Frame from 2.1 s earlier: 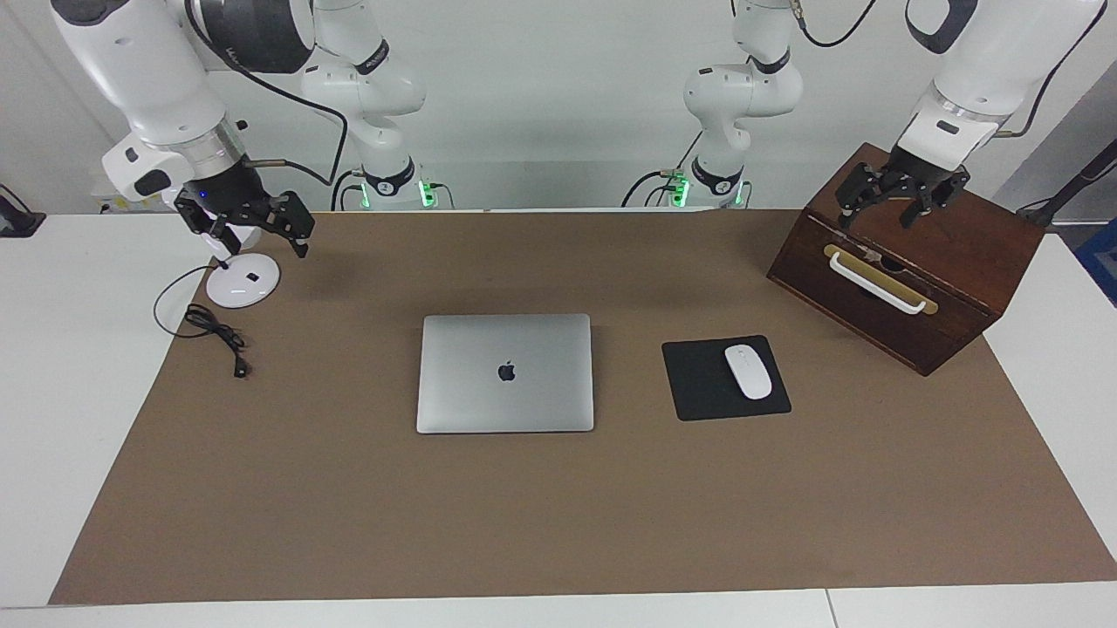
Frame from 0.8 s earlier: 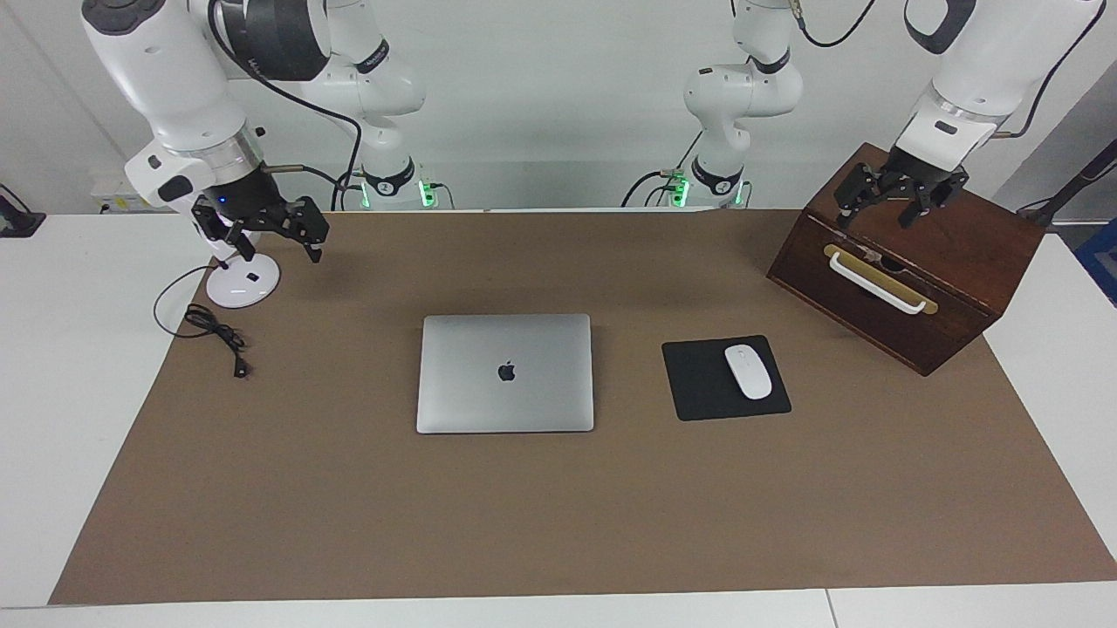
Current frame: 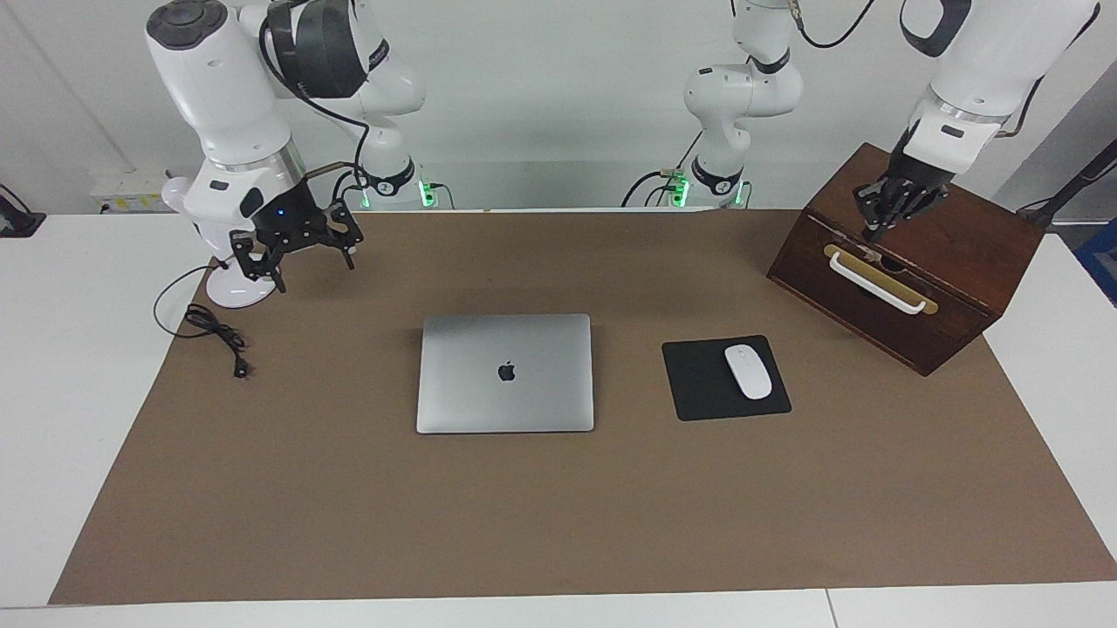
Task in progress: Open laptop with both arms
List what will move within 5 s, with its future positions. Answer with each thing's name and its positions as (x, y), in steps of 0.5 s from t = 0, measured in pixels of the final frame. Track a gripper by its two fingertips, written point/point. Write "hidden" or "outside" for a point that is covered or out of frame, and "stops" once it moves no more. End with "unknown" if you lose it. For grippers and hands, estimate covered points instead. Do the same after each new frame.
robot's left gripper: (871, 237)/(872, 236) (858, 255)/(858, 255) (808, 276)/(809, 276) (726, 265)/(726, 265) (679, 255)/(680, 255) (645, 264)/(645, 264) (616, 284)/(616, 284) (599, 300)/(599, 300) (592, 310)/(592, 310) (584, 326)/(584, 326) (581, 332)/(582, 332)
robot's right gripper: (286, 285)/(348, 265) (319, 303)/(374, 274) (362, 302)/(410, 271) (379, 312)/(422, 282) (406, 322)/(442, 291) (447, 319)/(476, 288) (449, 327)/(477, 297) (457, 330)/(484, 300) (463, 333)/(490, 303) stops

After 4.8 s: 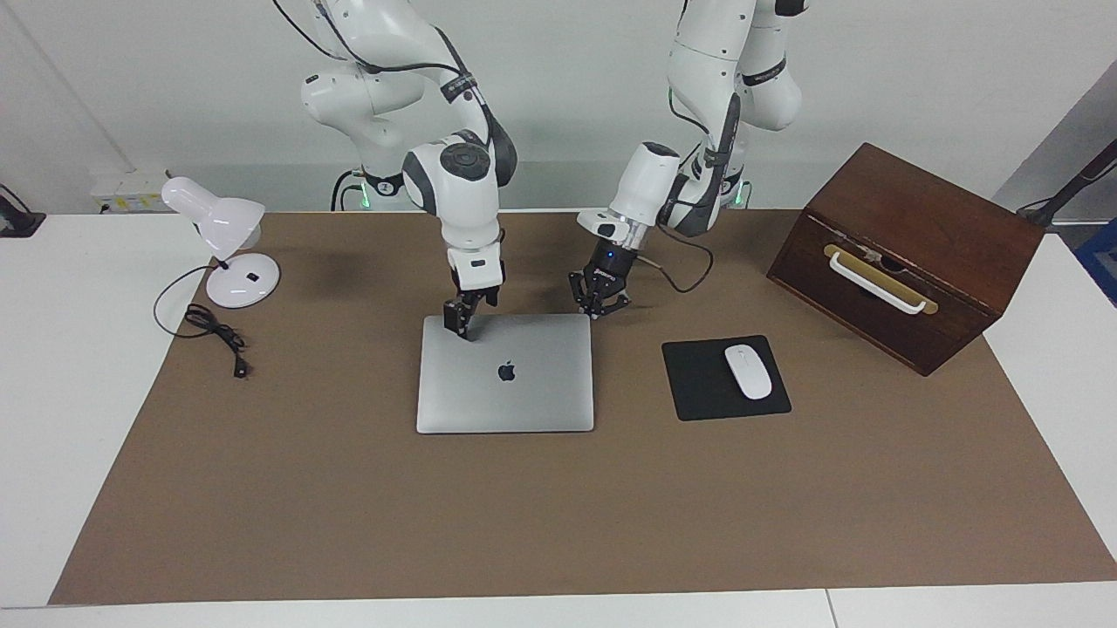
robot's right gripper: (465, 337)/(491, 307) (466, 338)/(493, 308) (467, 338)/(493, 309) (469, 345)/(495, 315) (468, 350)/(495, 321) (467, 352)/(495, 323) (461, 364)/(492, 334) (447, 370)/(482, 340) (427, 374)/(466, 343) (411, 391)/(455, 360) (394, 406)/(442, 375)

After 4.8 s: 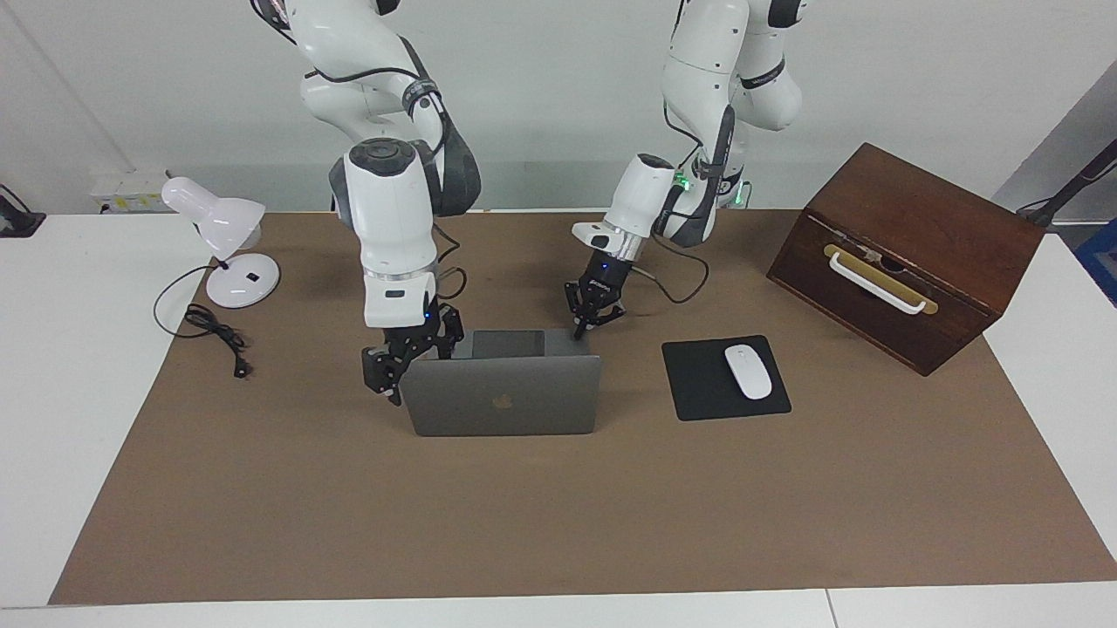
robot's left gripper: (578, 339)/(578, 340) (578, 339)/(578, 340) (578, 340)/(578, 340) (578, 340)/(578, 340) (578, 340)/(578, 340) (578, 340)/(578, 340) (576, 337)/(576, 337) (594, 328)/(594, 328) (614, 311)/(614, 311) (667, 271)/(668, 272) (721, 249)/(739, 253)
robot's right gripper: (397, 401)/(444, 370) (390, 419)/(439, 387) (377, 444)/(430, 411) (380, 465)/(435, 431) (382, 449)/(436, 415) (374, 400)/(428, 367) (365, 331)/(424, 311) (328, 260)/(389, 247) (321, 216)/(381, 210) (302, 219)/(363, 215) (286, 232)/(346, 230)

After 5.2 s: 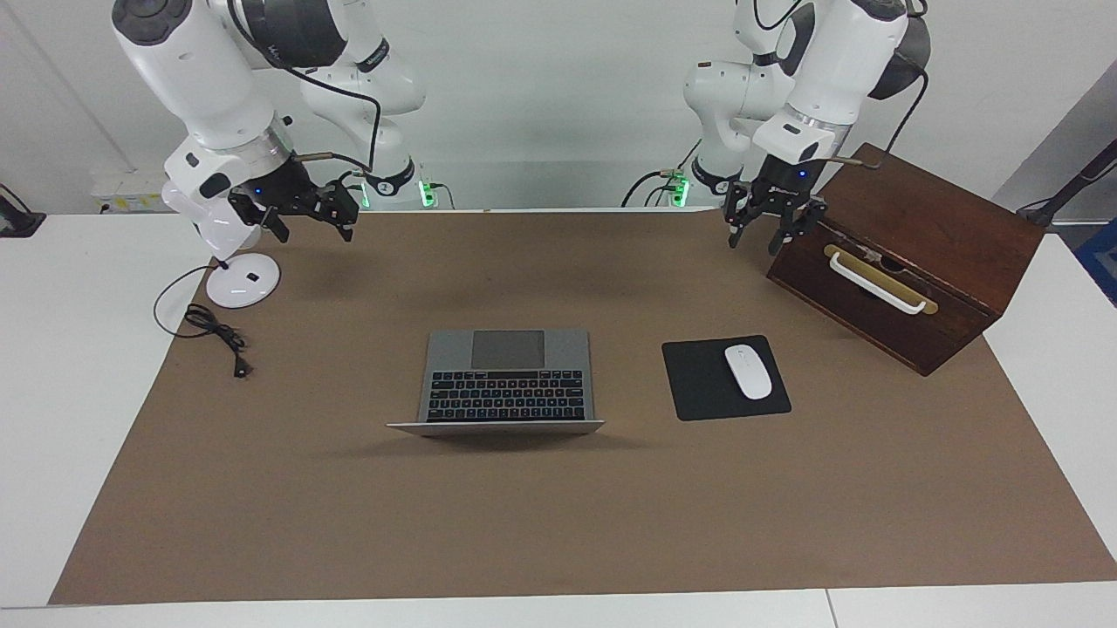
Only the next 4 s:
robot's left gripper: (735, 246)/(769, 252) (774, 237)/(829, 244) (839, 234)/(899, 234) (850, 211)/(912, 211) (844, 199)/(903, 200) (848, 213)/(905, 213) (855, 221)/(912, 218) stops
robot's right gripper: (288, 237)/(347, 237) (289, 238)/(348, 238) (272, 239)/(330, 241) (264, 237)/(322, 239) (246, 233)/(305, 237) (247, 233)/(306, 236) (241, 236)/(301, 238) stops

